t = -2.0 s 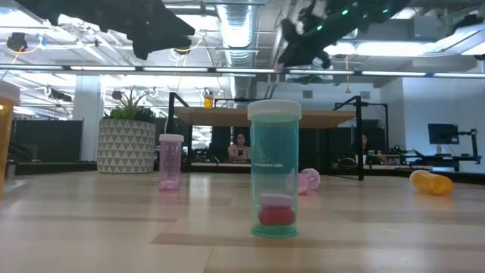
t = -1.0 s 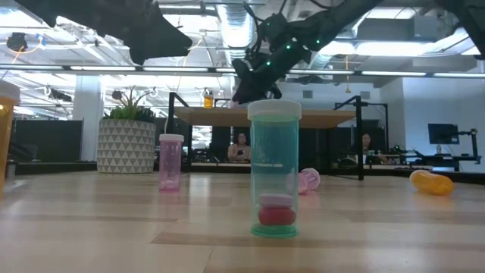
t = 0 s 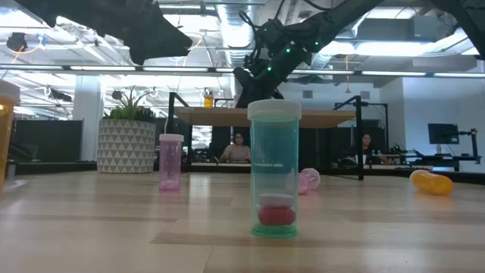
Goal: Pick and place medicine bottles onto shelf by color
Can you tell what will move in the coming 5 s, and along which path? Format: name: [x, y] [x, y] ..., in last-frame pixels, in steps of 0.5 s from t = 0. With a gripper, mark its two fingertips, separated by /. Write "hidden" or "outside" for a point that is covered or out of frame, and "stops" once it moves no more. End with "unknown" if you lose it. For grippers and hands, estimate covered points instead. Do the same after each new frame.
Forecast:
robot's left gripper: [188, 53]/[191, 45] [188, 53]/[191, 45] [188, 53]/[191, 45] [188, 40]/[189, 29] [194, 37]/[186, 21] [190, 103]/[177, 92] [186, 103]/[171, 92] [107, 39]/[42, 1] [76, 58]/outside [56, 74]/outside [15, 76]/outside
robot's right gripper: [237, 109]/[241, 111] [236, 110]/[242, 112] [244, 104]/[254, 108] [273, 76]/[282, 79] [309, 22]/[313, 34] outside/[341, 8] [357, 6]/[357, 18] [361, 6]/[360, 18] [360, 3]/[360, 15] stops

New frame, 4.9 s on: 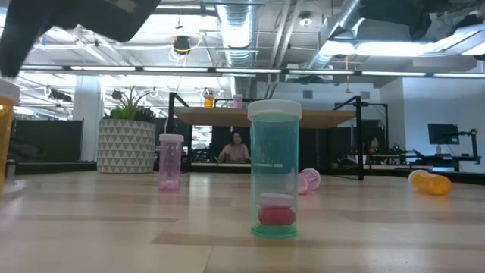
orange pill bottle with white cap: [4, 139] [4, 139] [44, 117] [110, 81] [176, 45] [216, 47] [209, 85] [208, 99] stops
robot's left gripper: [10, 72]/outside [50, 88]/outside [41, 121]/outside [36, 119]/outside [173, 40]/[157, 33] [215, 42]/[215, 38] [209, 80]/[210, 78] [207, 95]/[209, 94] [205, 95]/[207, 94] [204, 96]/[207, 94] [204, 90]/[207, 87]

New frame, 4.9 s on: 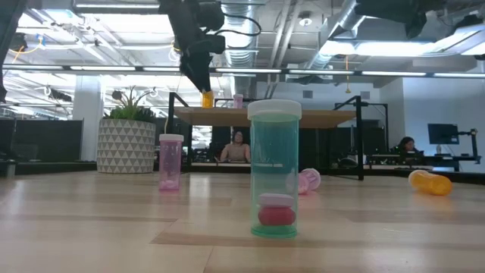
robot's left gripper: [204, 93]/[207, 91] [201, 51]/[205, 47] [206, 2]/outside outside [204, 7]/outside [204, 10]/[202, 1] [186, 20]/[187, 13] [183, 22]/[184, 15] [188, 24]/[189, 18] stops
robot's right gripper: outside/[355, 10] outside/[355, 10] [354, 0]/[354, 12] [353, 14]/[354, 27] [351, 58]/[356, 71] [336, 73]/[341, 83] [359, 113]/[367, 121] [411, 147]/[424, 151] [430, 174]/[445, 176] [427, 177]/[451, 180] [428, 191]/[449, 193]

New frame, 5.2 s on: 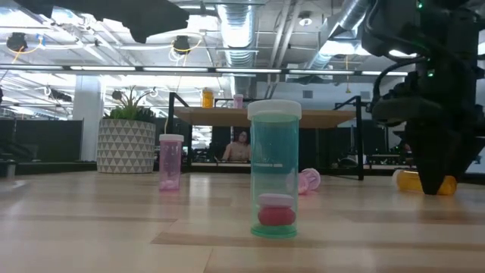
orange pill bottle with white cap: [425, 183] [383, 144] [321, 80] [283, 48] [278, 49] [279, 50] [277, 45] [276, 43] [258, 45] [232, 52] [212, 72]
robot's left gripper: [188, 25]/[189, 18] [188, 23]/[189, 17] [189, 19]/[190, 11] [209, 3]/outside [249, 25]/[251, 15] [269, 44]/[273, 29] [273, 40]/[275, 22] [273, 37]/[275, 27] [270, 36]/[271, 29] [231, 41]/[233, 39] [211, 63]/[213, 62]
robot's right gripper: [432, 198]/[448, 199] [399, 160]/[410, 164] [308, 77]/[312, 87] [277, 57]/[280, 63] [275, 58]/[278, 62] [278, 62]/[281, 66] [275, 50]/[277, 56] [275, 52]/[277, 57] [275, 51]/[278, 58] [279, 67]/[286, 76] [279, 67]/[286, 75]

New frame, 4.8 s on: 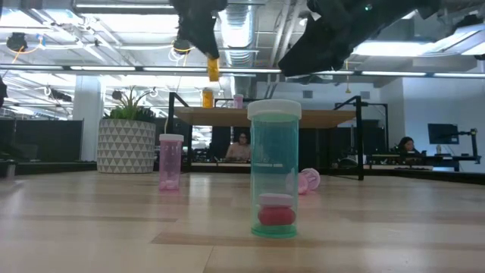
orange pill bottle with white cap: [213, 67] [210, 80] [204, 89] [204, 74] [204, 85] [205, 94] stops
robot's left gripper: [213, 59]/[216, 58] [209, 74]/[212, 72] [209, 76]/[212, 75] [204, 62]/[207, 60] [206, 77]/[208, 75] [204, 88]/[206, 86] [206, 90]/[208, 89] [205, 91]/[209, 89] [216, 64]/[220, 60] [202, 24]/[204, 17] [183, 76]/[179, 70]

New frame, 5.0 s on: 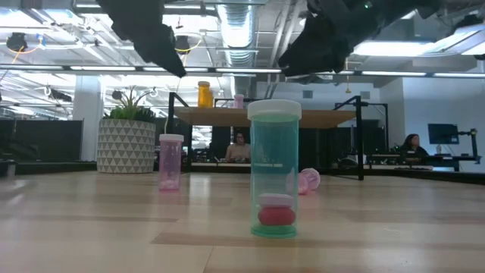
pink pill bottle with white cap: [171, 162] [171, 162] [171, 162] [173, 162] [221, 96] [238, 81] [245, 82] [240, 88] [240, 94] [240, 97] [239, 100]
robot's left gripper: [183, 76]/[179, 70] [181, 130]/[173, 127] [178, 142]/[169, 140] [175, 144]/[169, 143] [220, 86]/[218, 84] [240, 47]/[242, 46] [244, 65]/[246, 64] [237, 80]/[240, 79] [238, 87]/[241, 87] stops
robot's right gripper: [279, 64]/[285, 75] [280, 65]/[286, 76] [281, 67]/[288, 78] [281, 67]/[288, 78] [282, 69]/[288, 79] [283, 70]/[289, 80] [283, 73]/[289, 82] stops

